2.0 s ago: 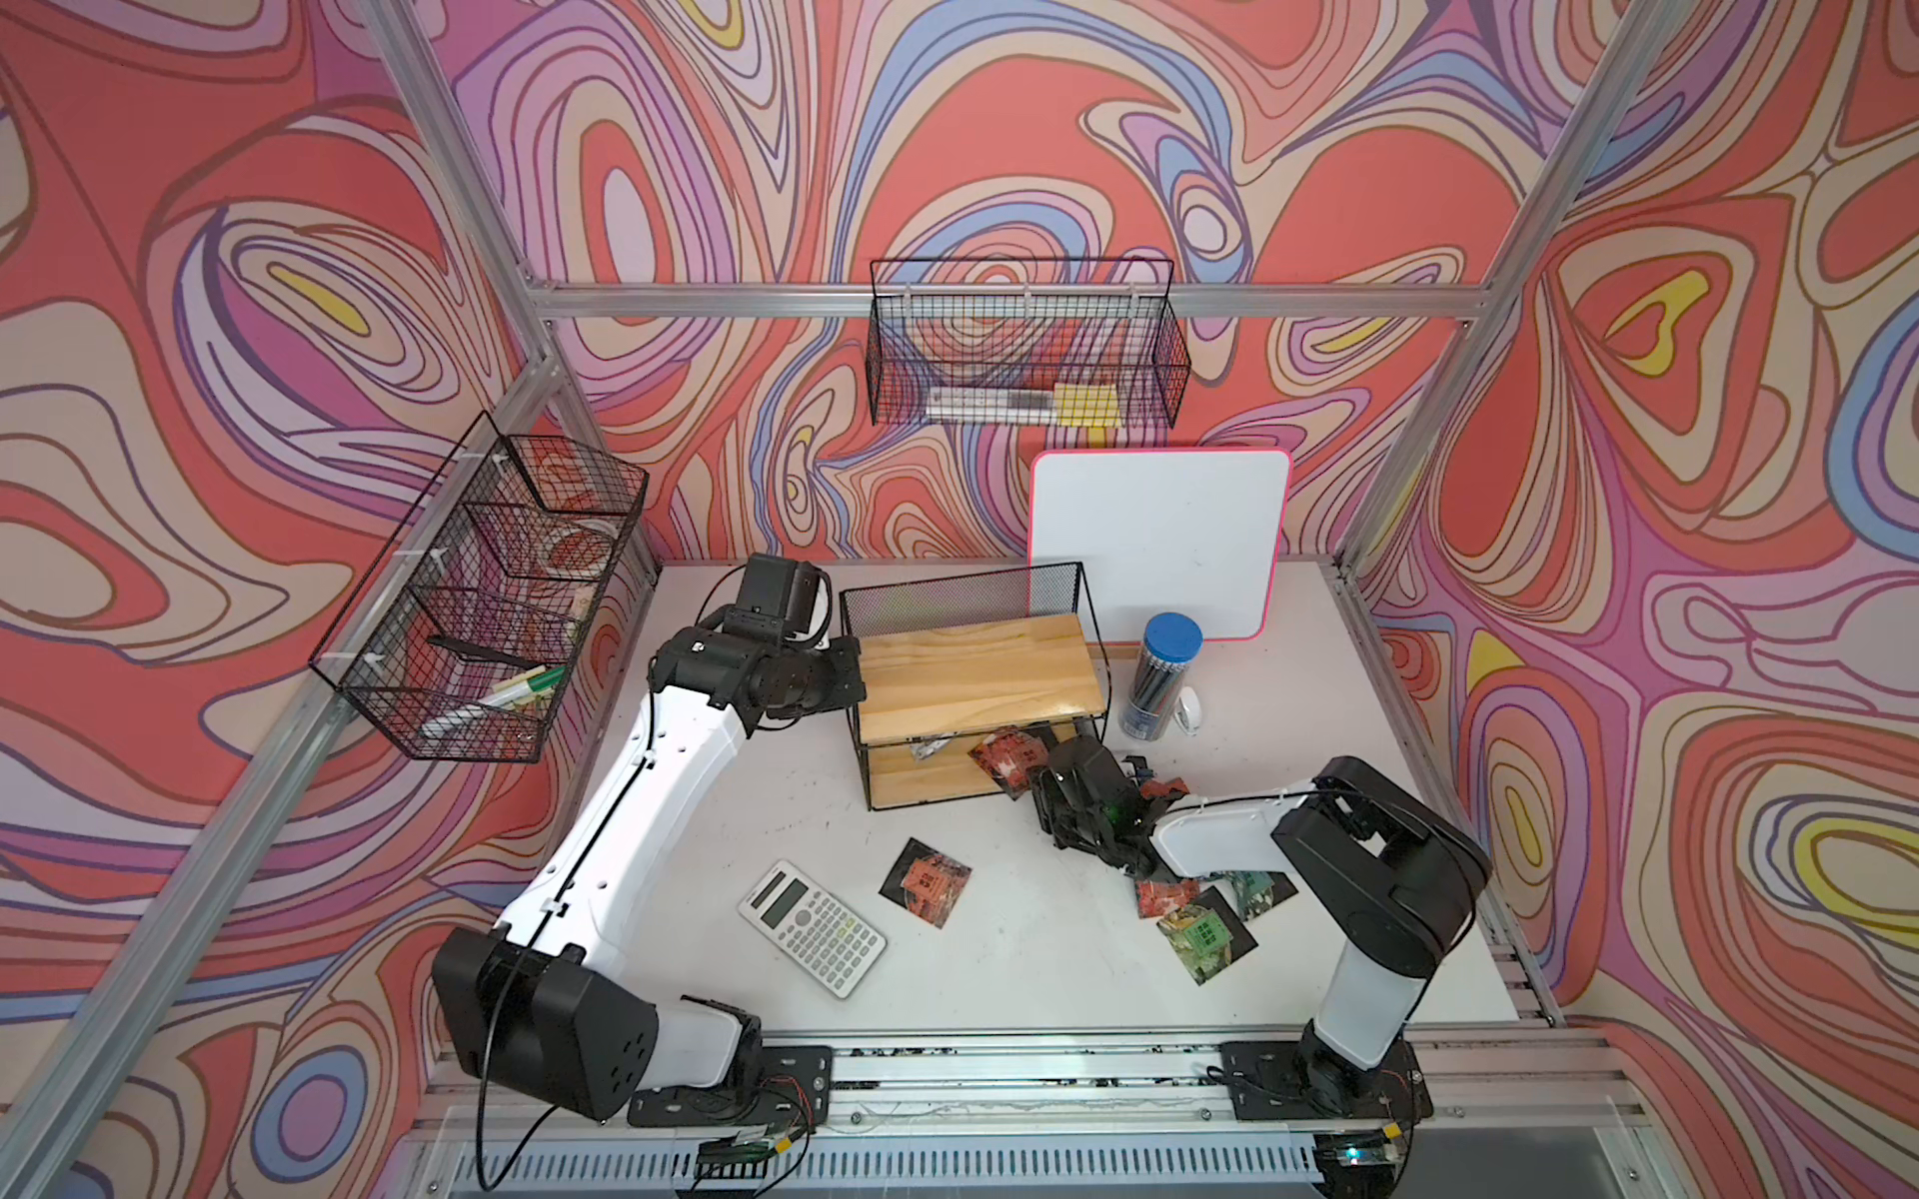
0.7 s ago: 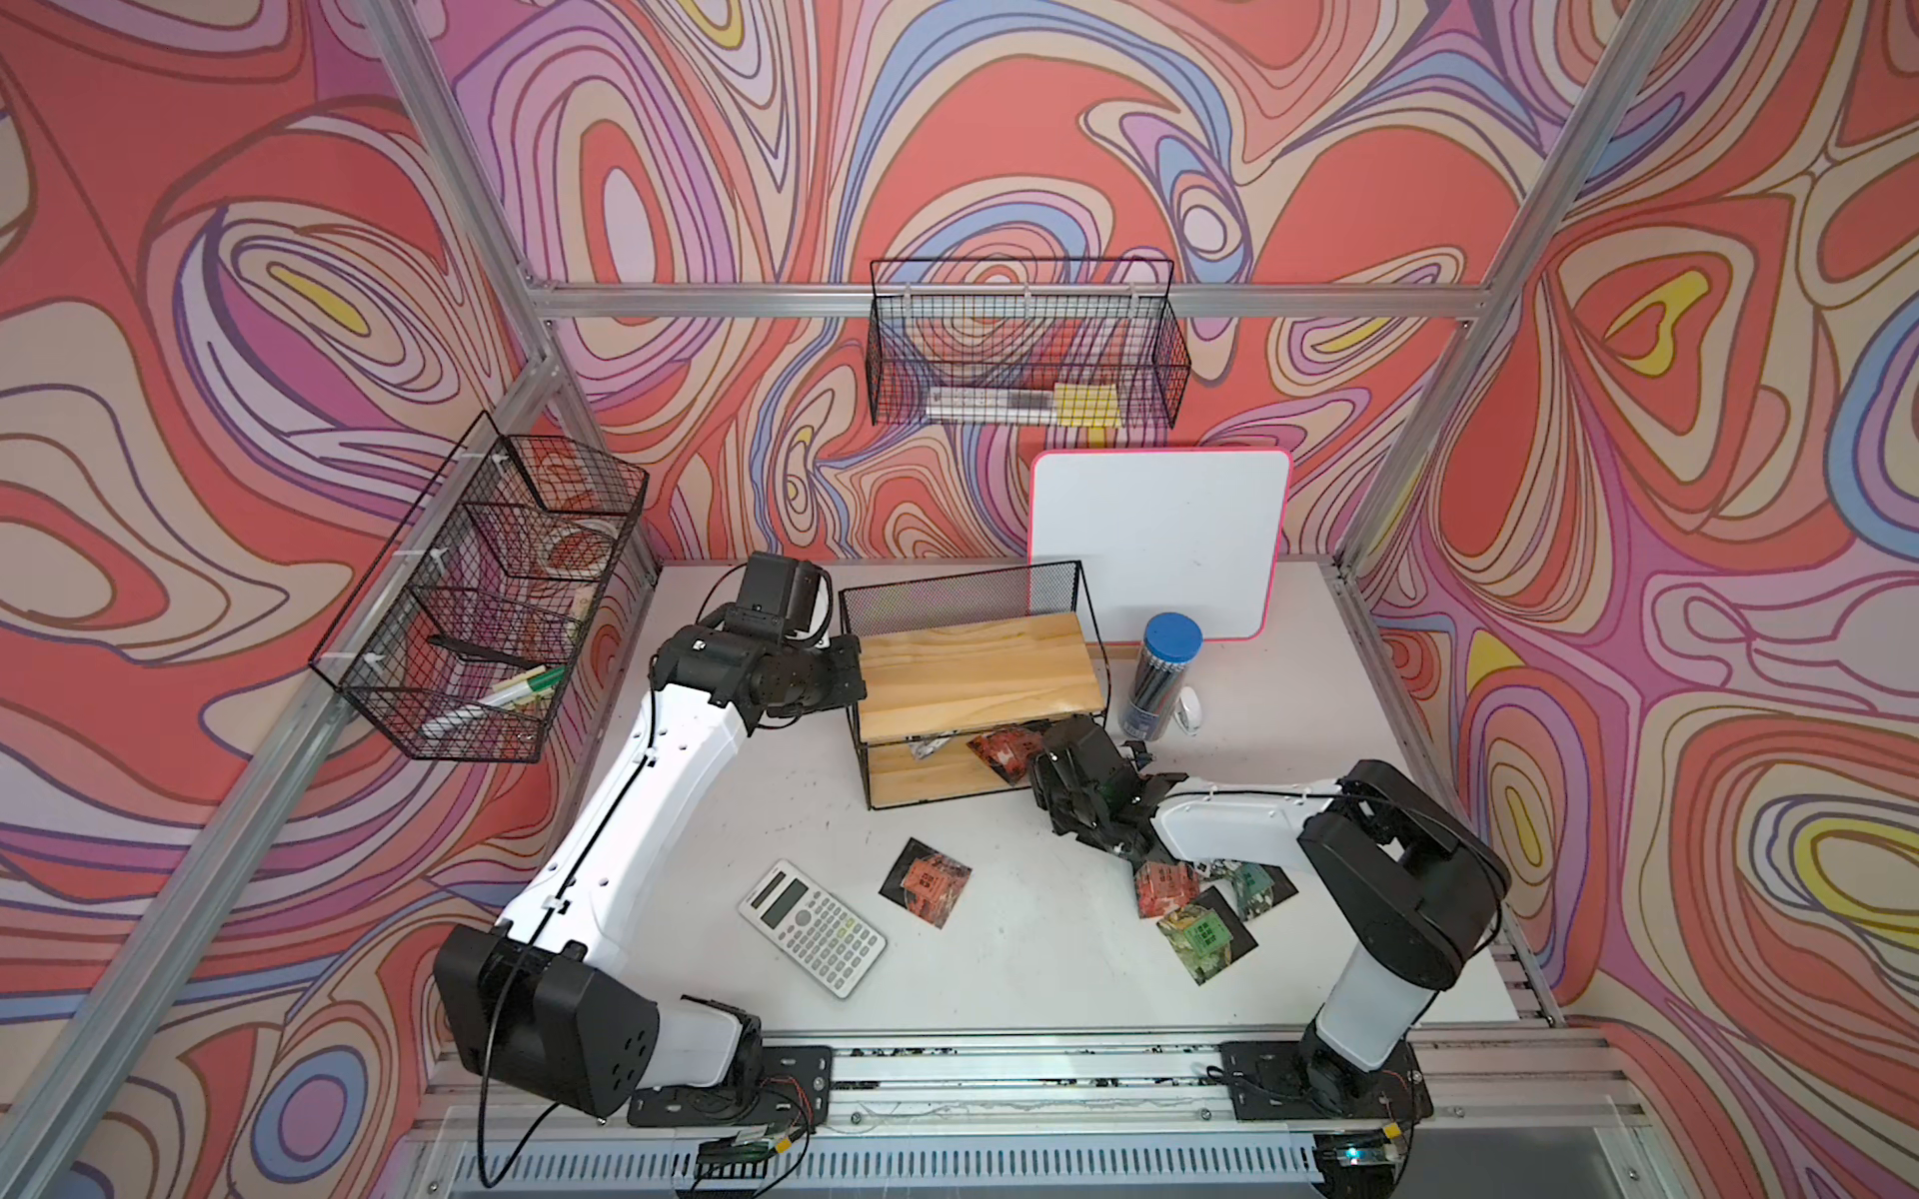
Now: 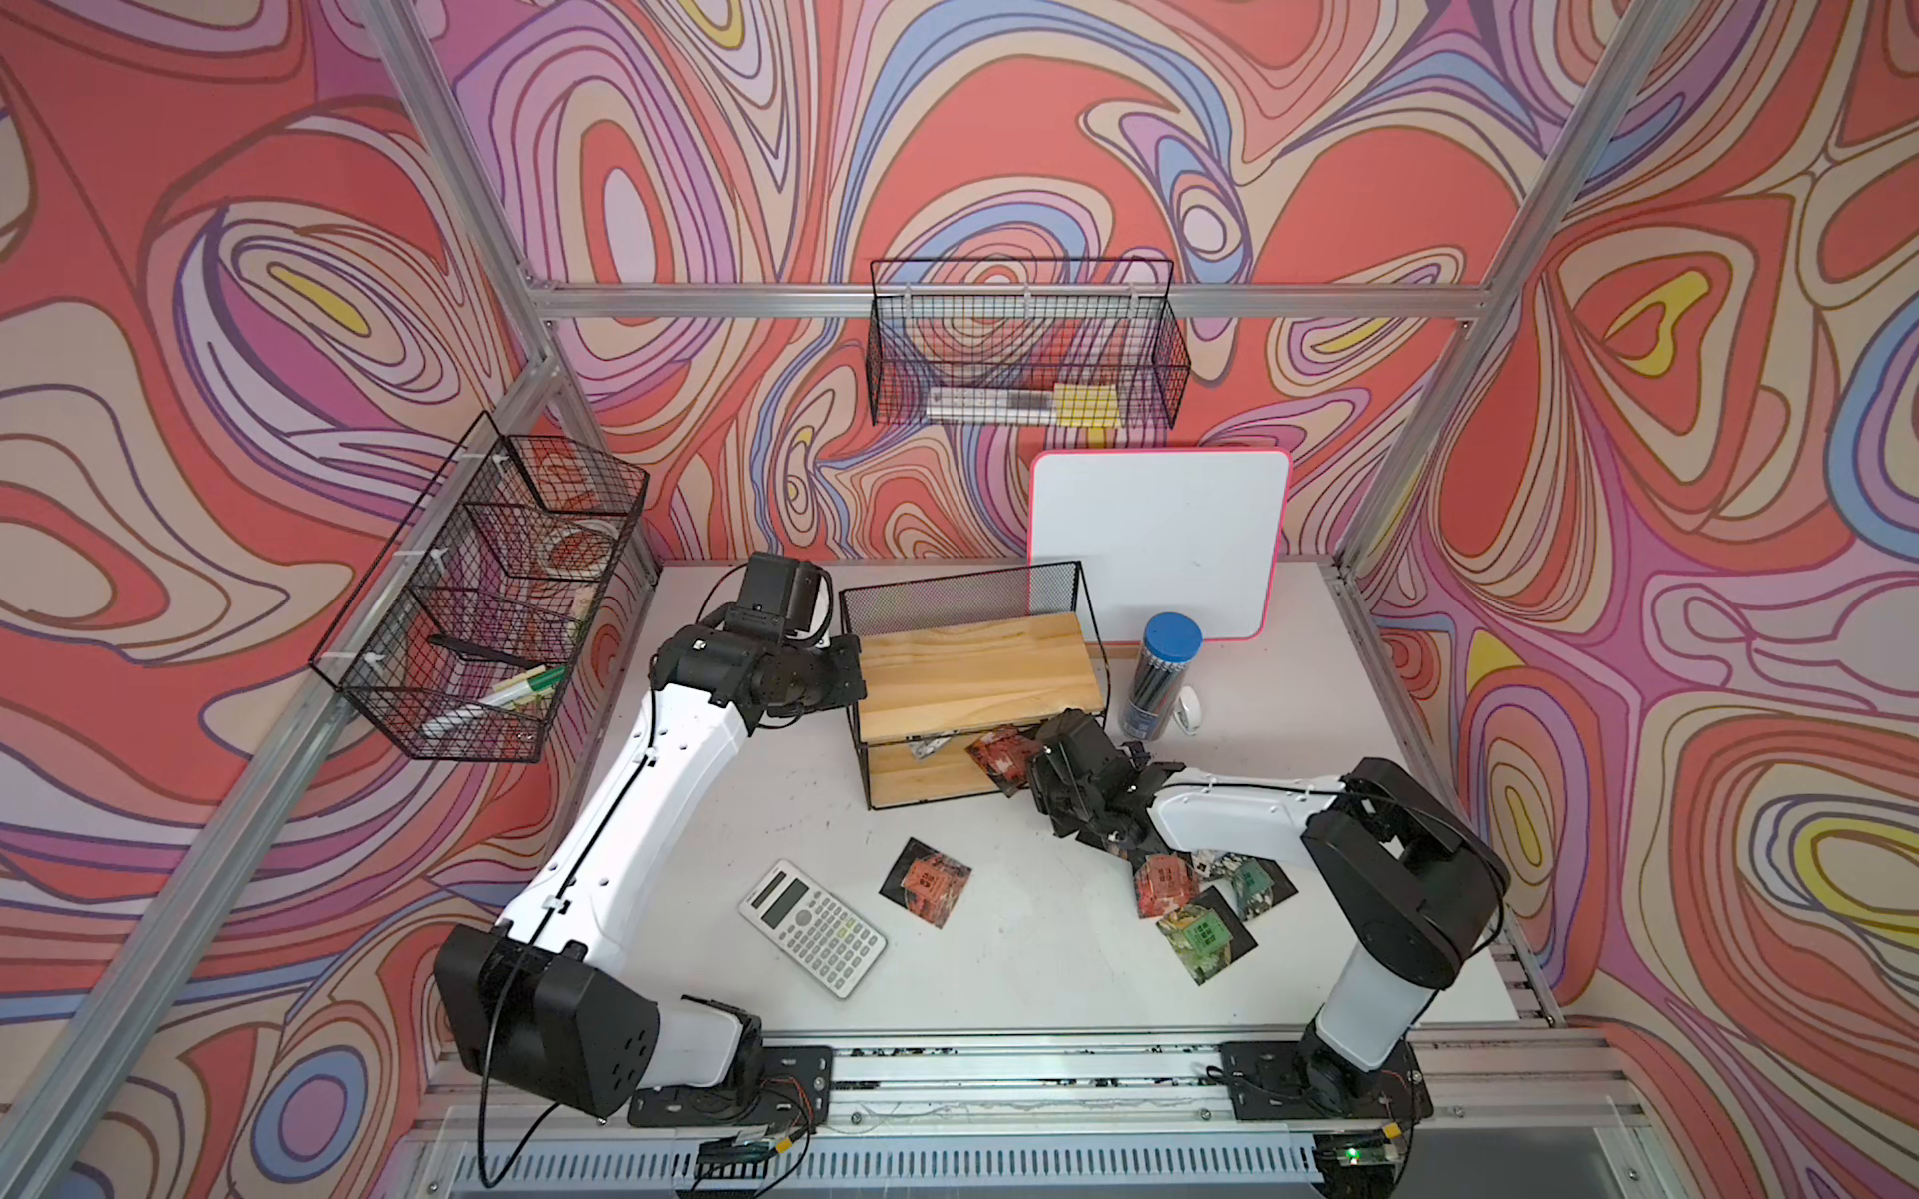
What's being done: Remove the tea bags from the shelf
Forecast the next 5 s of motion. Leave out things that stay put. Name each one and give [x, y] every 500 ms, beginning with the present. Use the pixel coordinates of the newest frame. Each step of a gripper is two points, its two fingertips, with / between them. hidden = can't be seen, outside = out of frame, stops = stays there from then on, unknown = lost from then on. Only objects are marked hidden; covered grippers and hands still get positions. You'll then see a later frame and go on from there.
red and black tea bag: [1016, 746] [1016, 746] [1017, 750] [1019, 777] [978, 832] [937, 890] [936, 907] stops
right gripper: [1031, 749]/[1046, 731] [1031, 746]/[1043, 734] [1035, 754]/[1041, 742] [1037, 787]/[1045, 775] [1000, 844]/[1007, 834] [956, 894]/[962, 882] [976, 902]/[976, 873] [1003, 815]/[1022, 794] [1006, 787]/[1027, 766] [1006, 773]/[1027, 752] [1002, 770]/[1022, 749]

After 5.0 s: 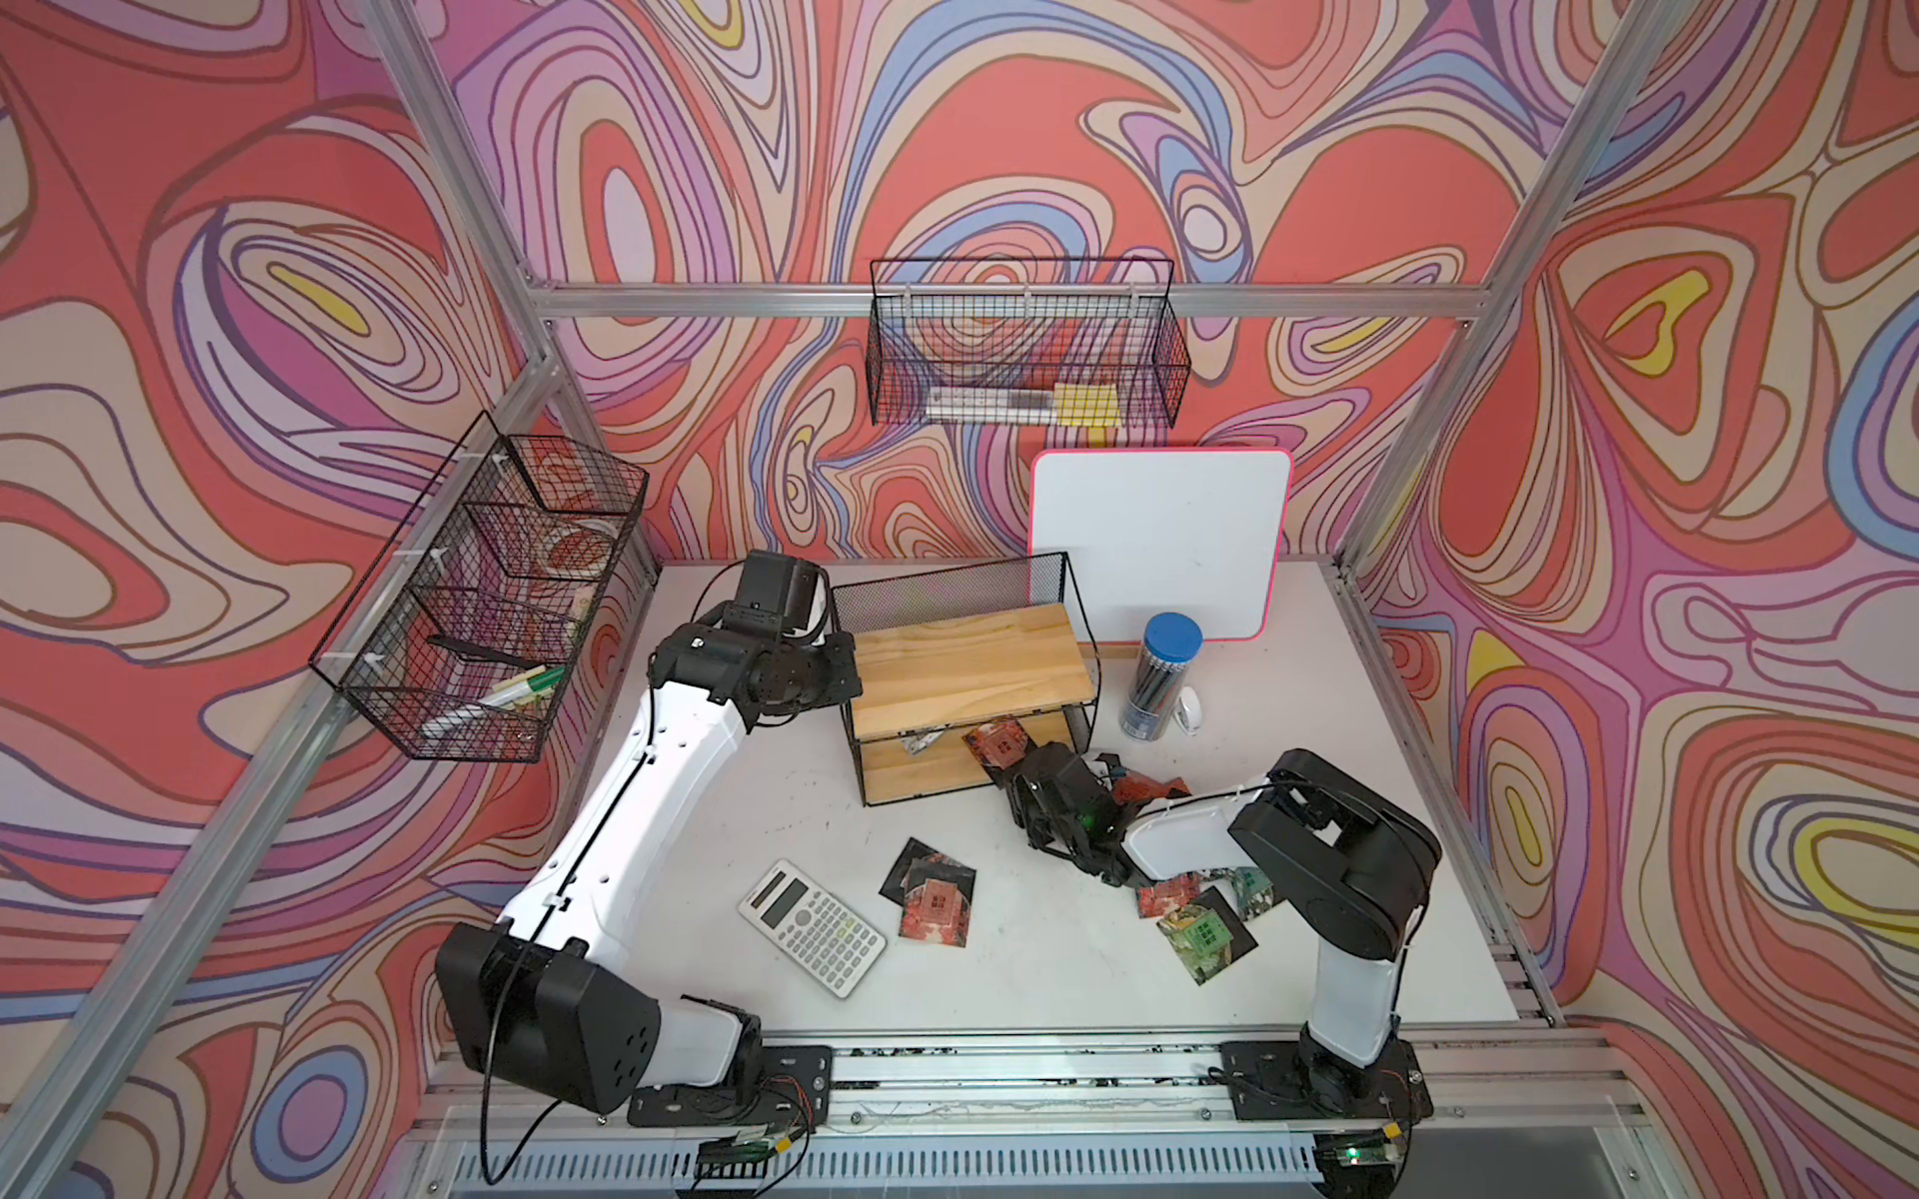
red and black tea bag: [1002, 746] [1004, 749] [1019, 755] [1043, 797] [1029, 839] [991, 859] [998, 892] stops
right gripper: [1002, 770]/[1022, 749] [1007, 767]/[1019, 755] [1019, 770]/[1031, 758] [1055, 809]/[1064, 797] [1038, 851]/[1047, 839] [1000, 871]/[1009, 859] [1011, 906]/[1016, 885] [1008, 894]/[1009, 858] [945, 791]/[973, 775] [937, 756]/[965, 744] [941, 750]/[963, 738]

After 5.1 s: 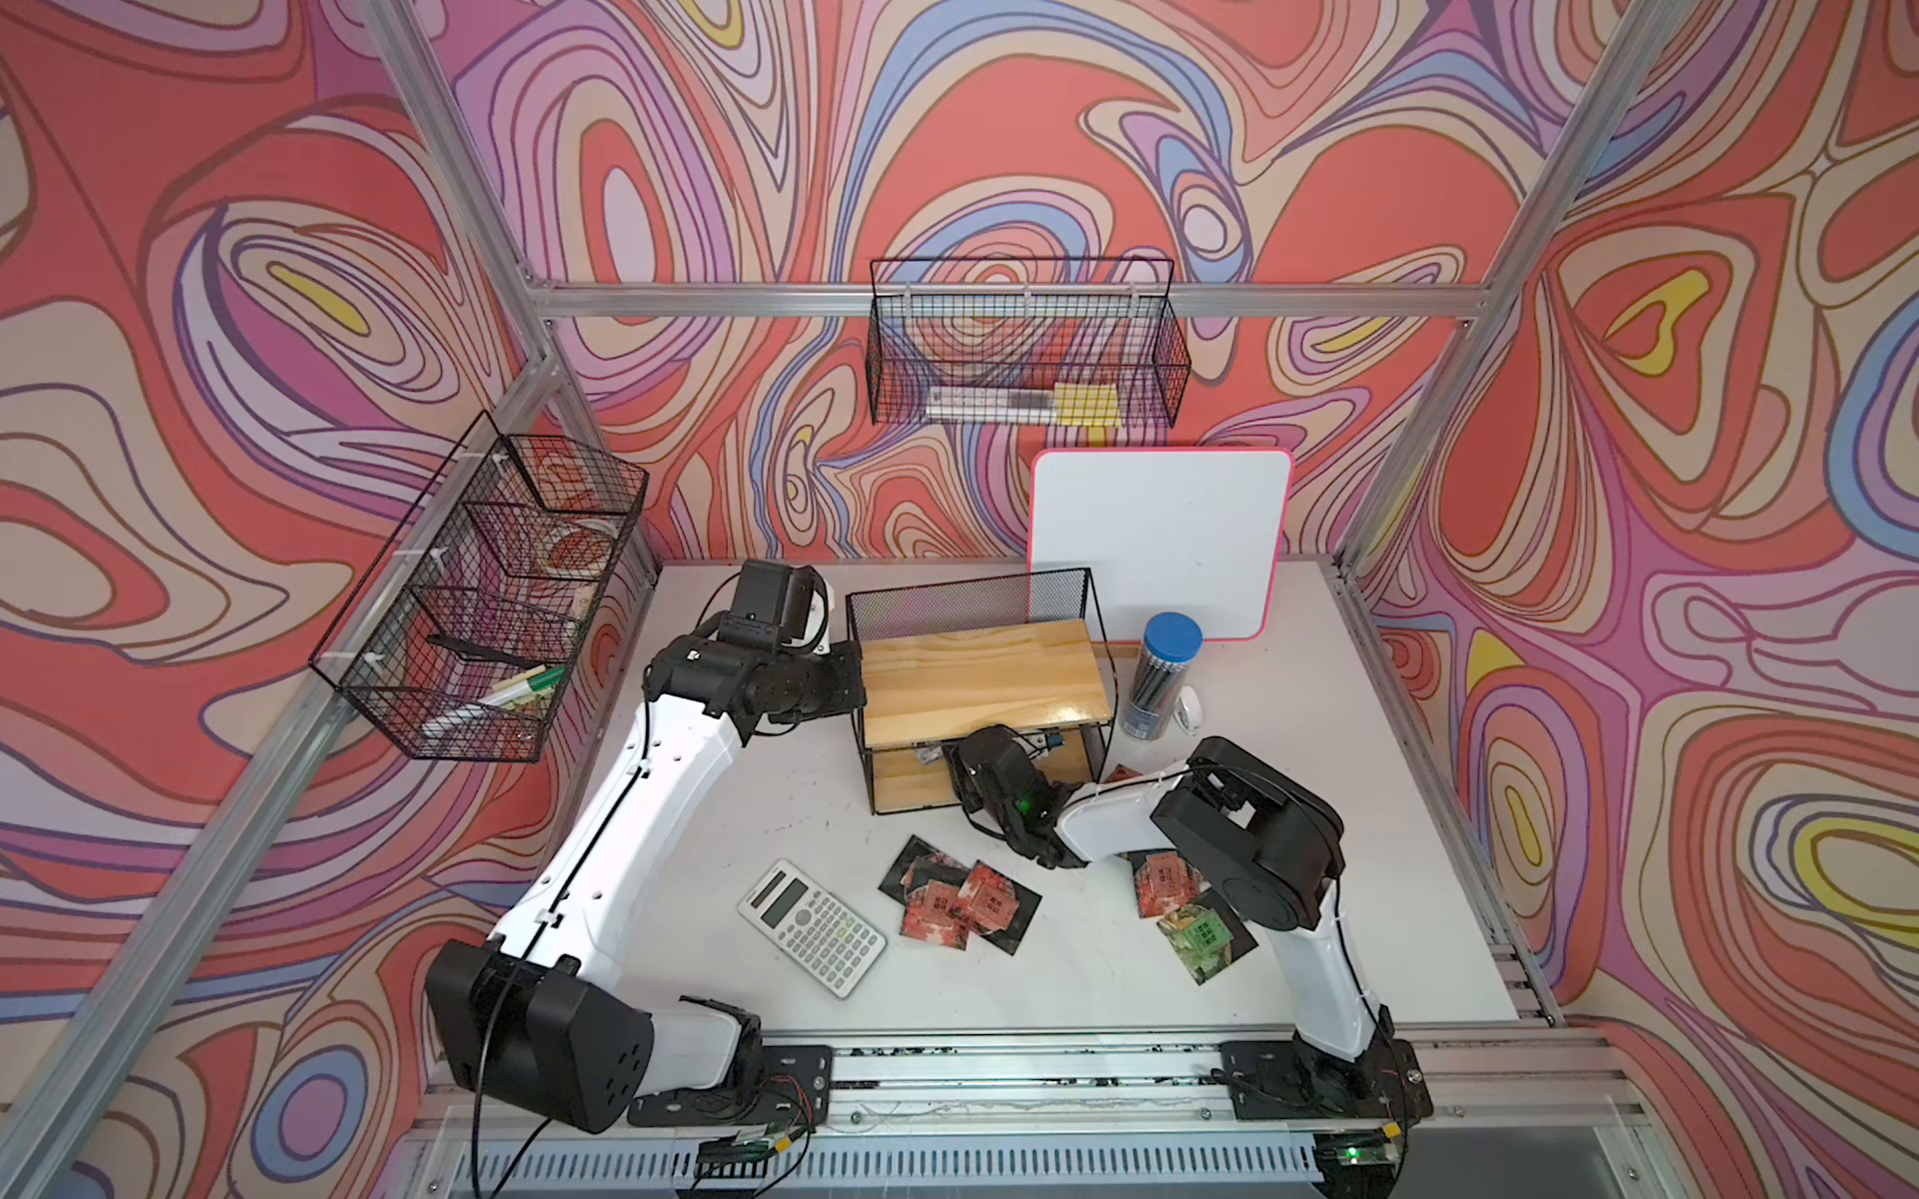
white and black tea bag: [932, 740] [933, 741] [936, 747] [939, 767] [956, 818] [983, 859] [1012, 894] stops
left gripper: [864, 695]/[858, 659] [864, 695]/[858, 659] [864, 695]/[858, 659] [866, 695]/[860, 659] [867, 695]/[860, 659] [867, 697]/[860, 659] [867, 701]/[860, 659] [850, 718]/[845, 661] [819, 797]/[798, 737] [792, 803]/[801, 749] [786, 809]/[779, 770]
right gripper: [941, 749]/[963, 737] [943, 750]/[957, 741] [952, 757]/[961, 748] [963, 780]/[969, 769] [980, 827]/[987, 815] [1011, 869]/[1016, 853] [1041, 897]/[1045, 874] [1080, 856]/[1099, 821] [1238, 758]/[1289, 704] [1235, 761]/[1256, 716] [1205, 752]/[1220, 707]

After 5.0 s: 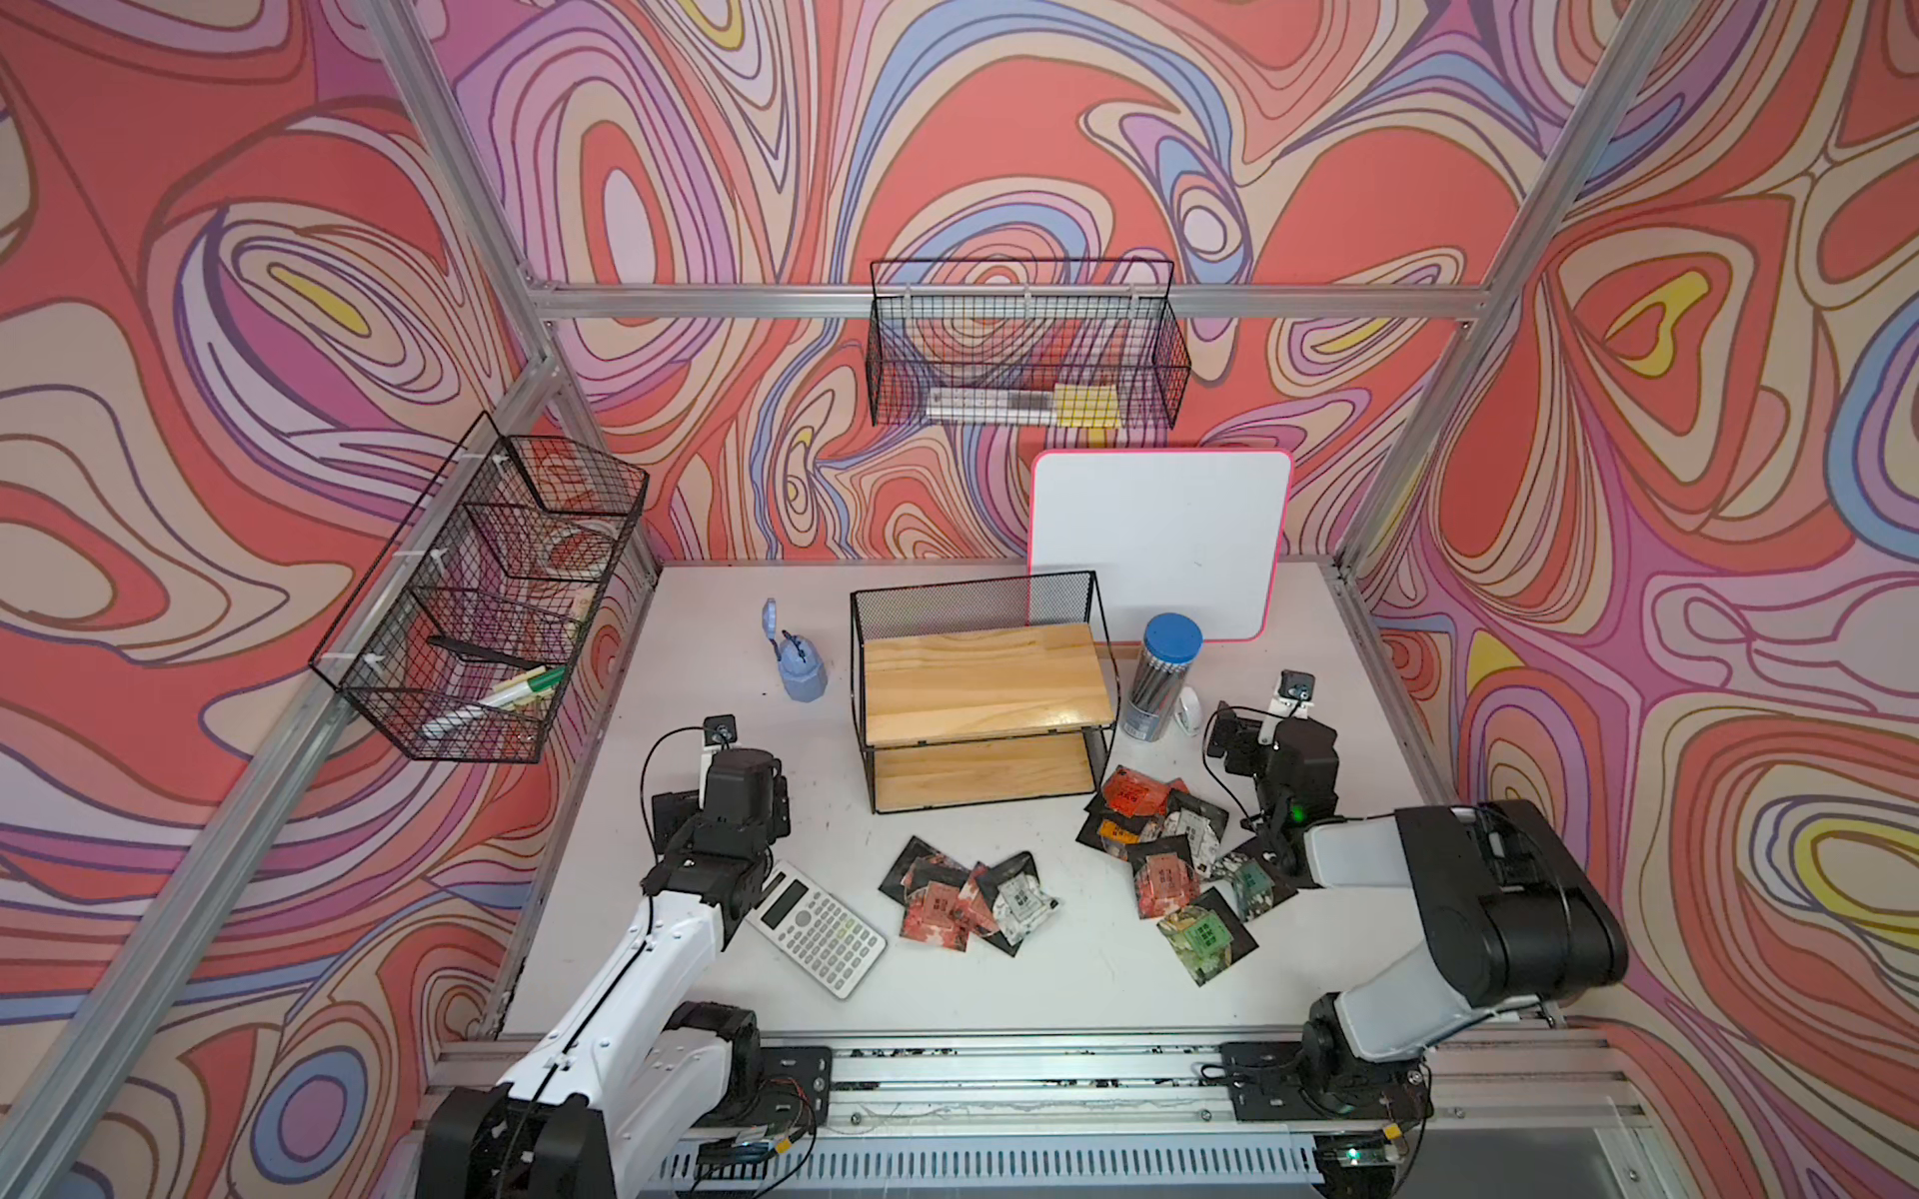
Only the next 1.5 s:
left gripper: [786, 809]/[779, 770] [792, 800]/[786, 769] [813, 773]/[804, 737] [813, 761]/[804, 725]

